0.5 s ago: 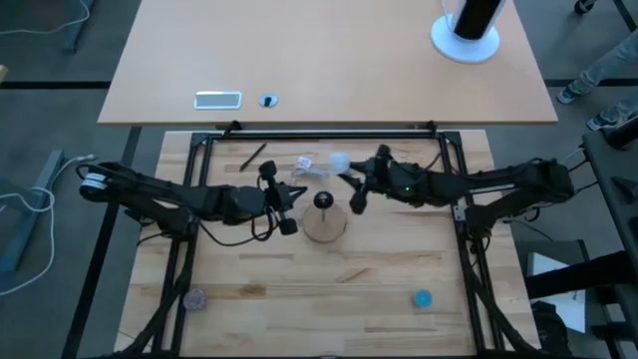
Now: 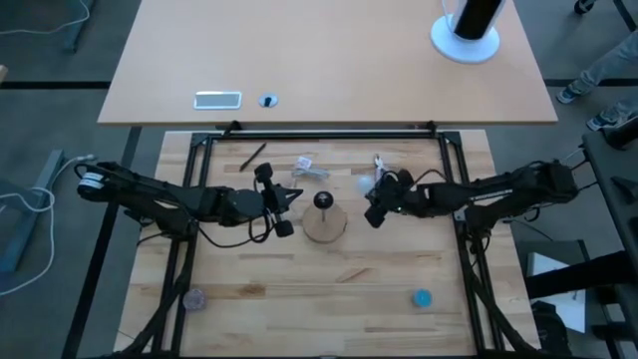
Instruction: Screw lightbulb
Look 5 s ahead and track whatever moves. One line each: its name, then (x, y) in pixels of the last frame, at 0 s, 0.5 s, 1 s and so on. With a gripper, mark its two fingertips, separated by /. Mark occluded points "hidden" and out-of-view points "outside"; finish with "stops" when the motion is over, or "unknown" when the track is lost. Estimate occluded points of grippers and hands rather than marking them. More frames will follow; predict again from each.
white lightbulb: (367, 185) (367, 192) (368, 198) stops
robot's left gripper: (302, 191)/(302, 191) (302, 191)/(302, 191) (301, 193)/(301, 193) (273, 198)/(273, 198) (255, 202)/(255, 202) (246, 198)/(246, 198) (250, 206)/(250, 206) (257, 213)/(257, 213) (260, 218)/(260, 218) stops
robot's right gripper: (366, 194)/(371, 188) (367, 207)/(372, 202) (364, 210)/(373, 200) (368, 202)/(379, 188) (388, 199)/(394, 181) (403, 195)/(407, 176) (414, 212)/(412, 193) (412, 225)/(406, 205) stops

